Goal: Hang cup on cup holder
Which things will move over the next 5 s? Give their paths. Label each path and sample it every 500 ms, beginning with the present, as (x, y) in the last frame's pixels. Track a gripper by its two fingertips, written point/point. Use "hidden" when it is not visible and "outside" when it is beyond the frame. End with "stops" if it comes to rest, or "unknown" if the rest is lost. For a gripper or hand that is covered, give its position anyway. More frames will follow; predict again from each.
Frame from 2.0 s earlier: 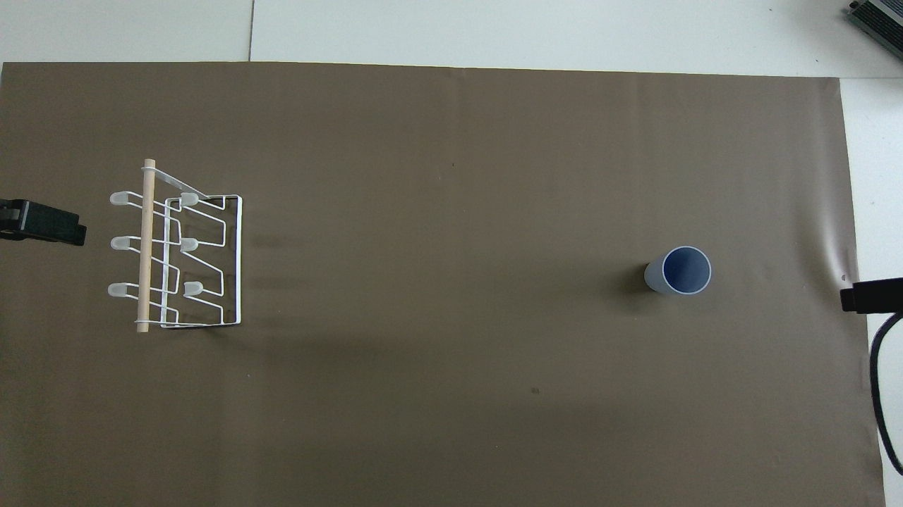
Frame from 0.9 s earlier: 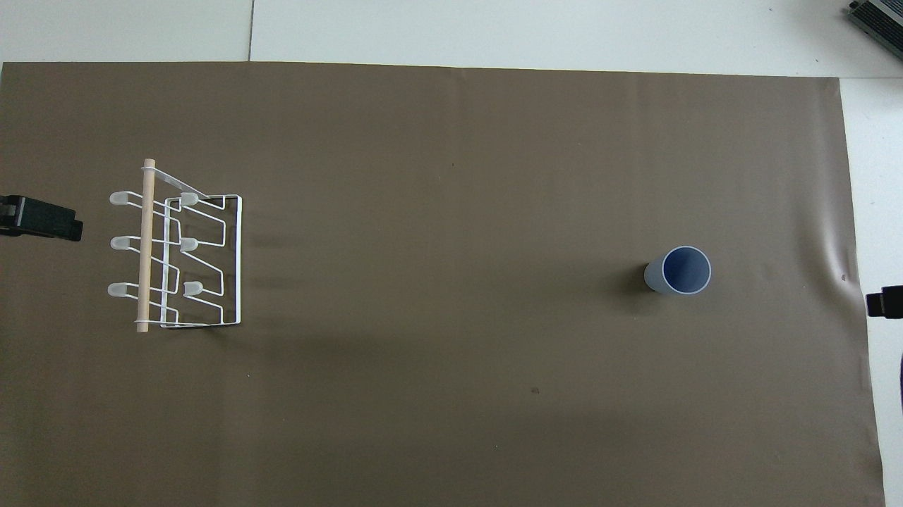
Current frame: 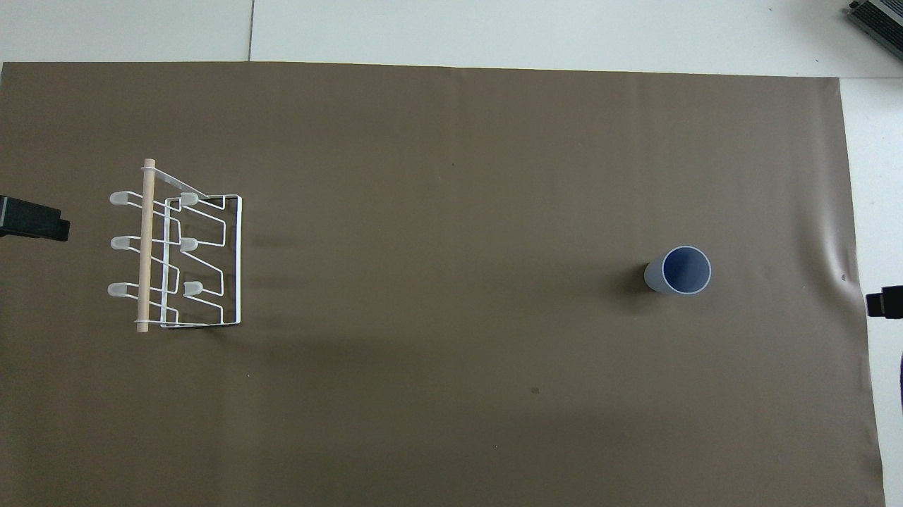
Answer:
blue plastic cup: (679, 270) (679, 270) (679, 270) (679, 270) (679, 270) (679, 270) (679, 270) (679, 270) (679, 270) (683, 258) (683, 236)
robot's right gripper: outside/(876, 306) outside/(871, 306) outside/(882, 307) (896, 273)/(821, 270) (796, 253)/(735, 251) (761, 250)/(706, 249) (739, 265)/(688, 260) (729, 269)/(681, 265) (709, 266)/(696, 265) (711, 251)/(708, 251) (671, 204)/(669, 203)

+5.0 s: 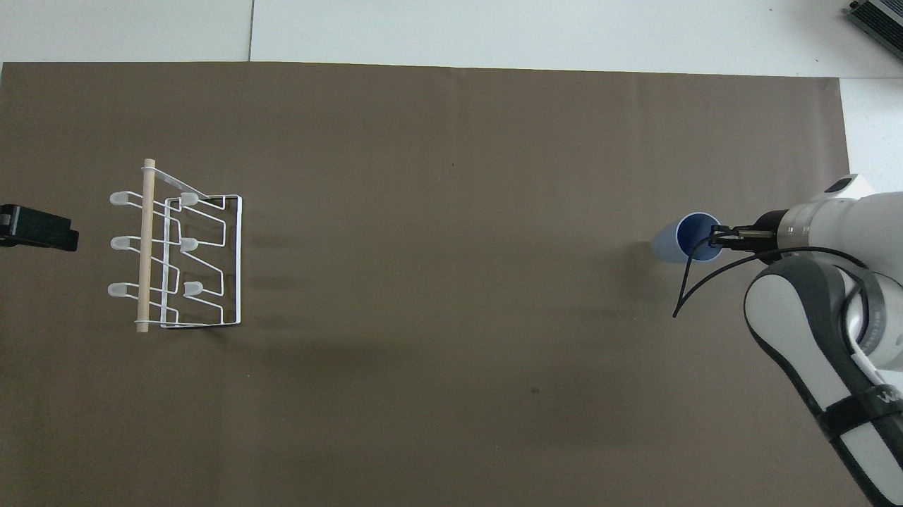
blue plastic cup: (689, 238) (545, 184) (387, 197) (314, 199) (300, 196) (282, 199) (255, 211) stops
robot's left gripper: (67, 240)/outside (88, 252)/(7, 260) (144, 248)/(84, 291) (163, 212)/(148, 292) (173, 181)/(181, 269) (225, 171)/(236, 261) (233, 171)/(244, 262) (230, 170)/(243, 261) (230, 168)/(243, 262) (244, 168)/(257, 258) (246, 172)/(258, 245)
robot's right gripper: (674, 206)/(672, 205) (558, 196)/(556, 195) (425, 209)/(423, 207) (345, 211)/(342, 210) (344, 208)/(341, 206) (313, 218)/(310, 217) (305, 223)/(302, 222) stops

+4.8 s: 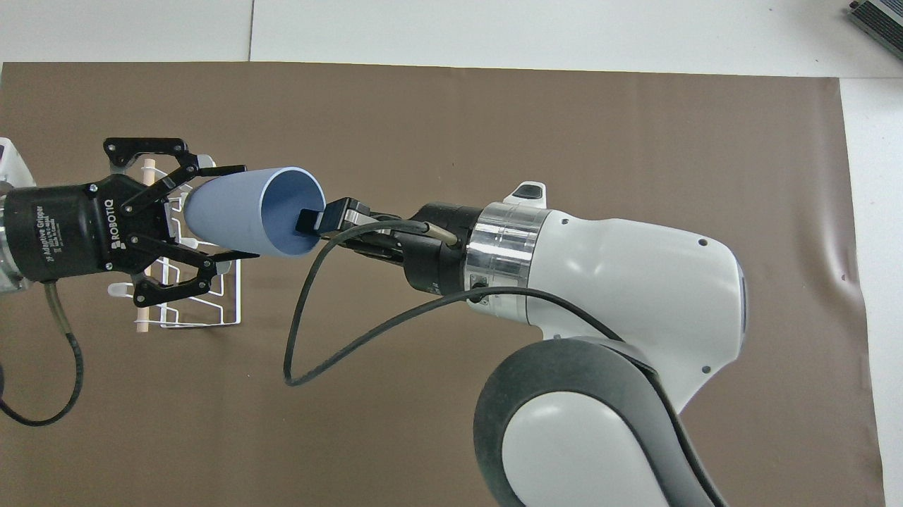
blue plastic cup: (255, 211) (253, 220) (242, 233) (212, 249) (189, 229) (157, 177) (162, 158) (170, 163) (177, 175) (180, 181) (181, 183)
robot's left gripper: (246, 172)/(258, 245) (245, 182)/(253, 254) (226, 198)/(227, 263) (196, 201)/(181, 255) (194, 179)/(159, 220) (152, 135)/(111, 166) (174, 129)/(132, 152) (181, 141)/(139, 161) (189, 154)/(146, 172) (188, 158)/(145, 175) (192, 156)/(138, 178)
robot's right gripper: (305, 223)/(302, 222) (316, 225)/(296, 214) (363, 215)/(312, 181) (505, 139)/(464, 107) (632, 139)/(574, 134) (763, 183)/(693, 182) (860, 218)/(782, 210) outside/(829, 218) outside/(855, 230) outside/(870, 240) outside/(867, 244)

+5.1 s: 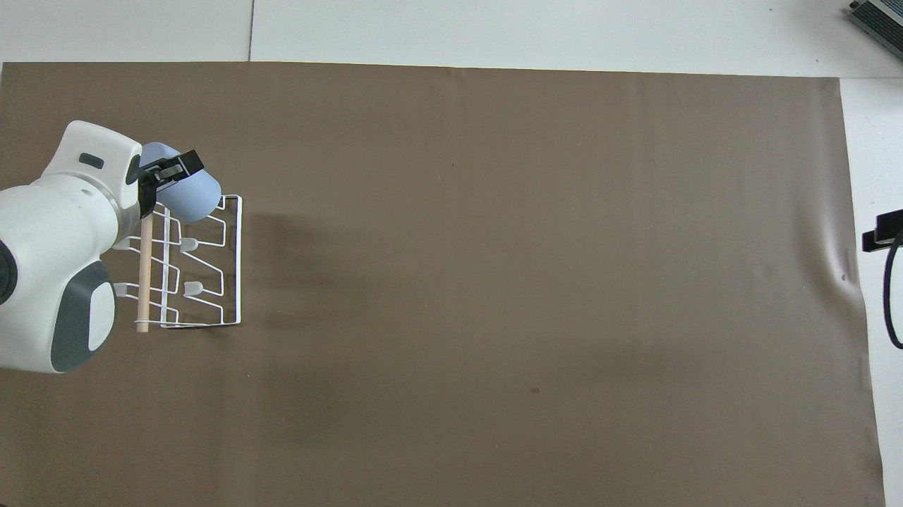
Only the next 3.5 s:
blue plastic cup: (181, 183) (209, 205) stops
robot's left gripper: (193, 156)/(137, 178) (181, 150)/(122, 171) (164, 163)/(95, 181) (129, 196)/(46, 202) (104, 234)/(18, 230) (95, 238)/(13, 240) (82, 241)/outside (90, 241)/(4, 242)
robot's right gripper: outside/(865, 243) outside/(869, 244) outside/(902, 249) outside outside outside/(877, 267) outside/(826, 296) outside/(830, 296)

